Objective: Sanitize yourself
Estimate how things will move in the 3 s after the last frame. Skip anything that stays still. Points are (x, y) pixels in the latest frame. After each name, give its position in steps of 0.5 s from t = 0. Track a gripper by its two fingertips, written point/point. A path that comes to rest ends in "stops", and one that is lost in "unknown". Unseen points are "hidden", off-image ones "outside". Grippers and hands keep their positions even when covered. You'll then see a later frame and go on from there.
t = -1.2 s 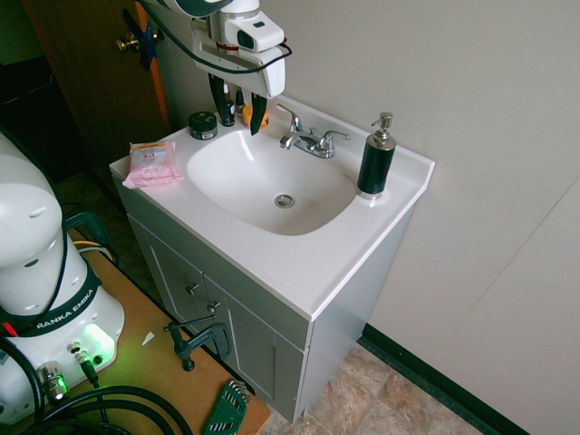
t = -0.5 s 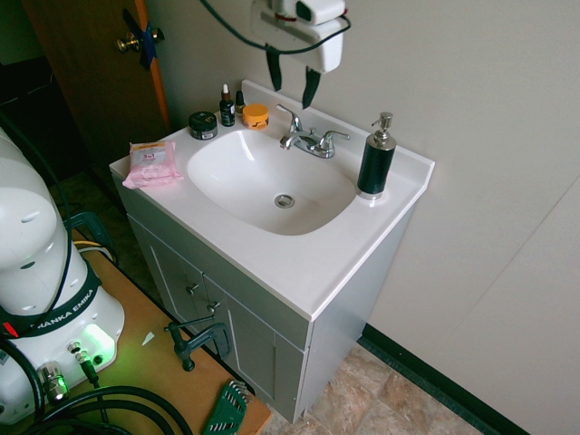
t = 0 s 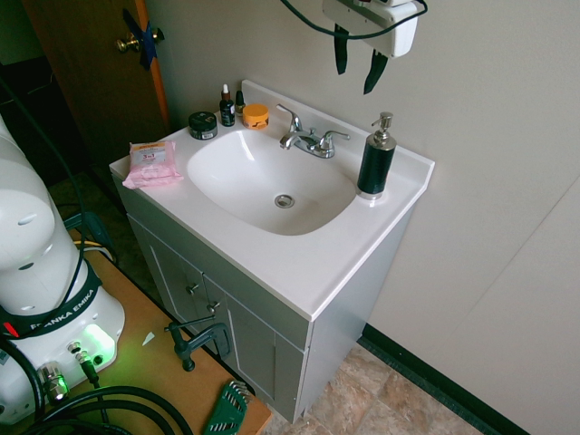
gripper: (369, 91)/(345, 72) (388, 97)/(370, 82) (388, 105)/(383, 100) (387, 111)/(387, 111) (388, 116)/(388, 116) (384, 109)/(384, 109) (348, 105)/(348, 105)

